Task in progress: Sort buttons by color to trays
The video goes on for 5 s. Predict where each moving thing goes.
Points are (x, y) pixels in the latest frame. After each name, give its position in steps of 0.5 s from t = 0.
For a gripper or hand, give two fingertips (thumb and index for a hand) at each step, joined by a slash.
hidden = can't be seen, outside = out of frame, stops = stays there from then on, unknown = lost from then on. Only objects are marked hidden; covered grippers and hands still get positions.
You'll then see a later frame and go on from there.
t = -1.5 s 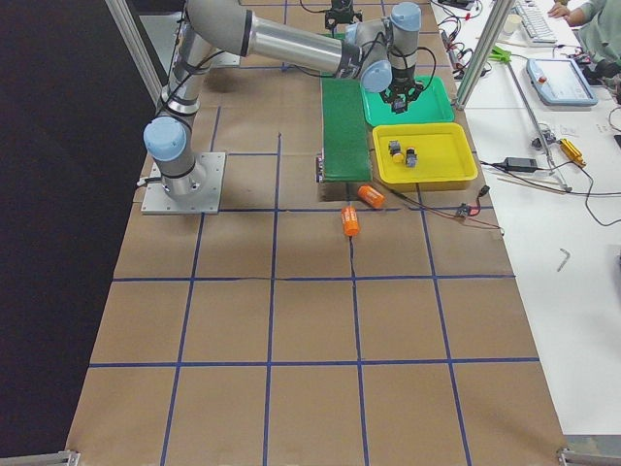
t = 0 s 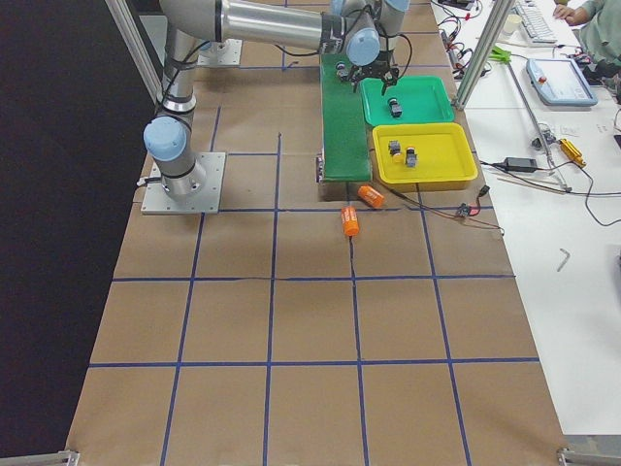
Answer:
green-capped push button: (342, 71) (343, 81) (344, 91) (344, 99) (345, 107) (346, 115) (353, 120) (367, 113) (382, 107) (402, 102) (411, 100)
person's hand: (559, 16)/(553, 15) (561, 15)/(557, 12) (565, 16)/(562, 14) (574, 22)/(570, 26) (582, 23)/(581, 27) (586, 20)/(589, 20) (580, 32)/(579, 39) (580, 30)/(578, 37) stops
robot's right gripper: (355, 91)/(381, 94) (326, 91)/(353, 93) (326, 93)/(351, 96) (332, 94)/(356, 96) (334, 100)/(357, 102) (334, 116)/(357, 116) (341, 128)/(353, 128) (346, 130)/(358, 130) (365, 113)/(377, 112) (395, 105)/(407, 104) (405, 99)/(416, 98)

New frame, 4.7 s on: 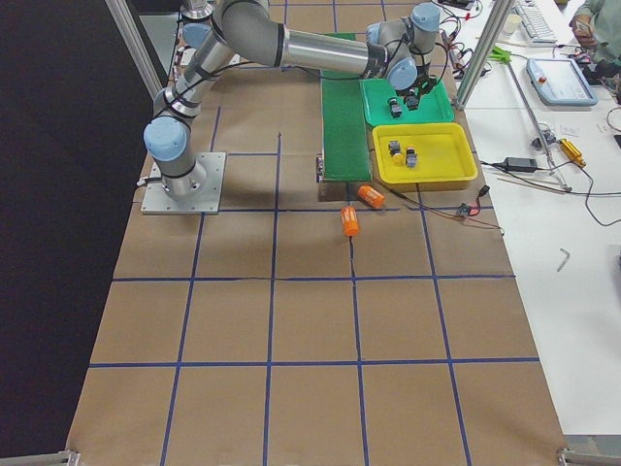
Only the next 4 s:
robot's right gripper: (403, 102)/(415, 101) (403, 95)/(415, 94) (399, 81)/(423, 78) (381, 68)/(406, 73) (356, 64)/(378, 77) (341, 66)/(350, 86) (344, 66)/(341, 85) (342, 60)/(339, 79) (343, 60)/(340, 79)

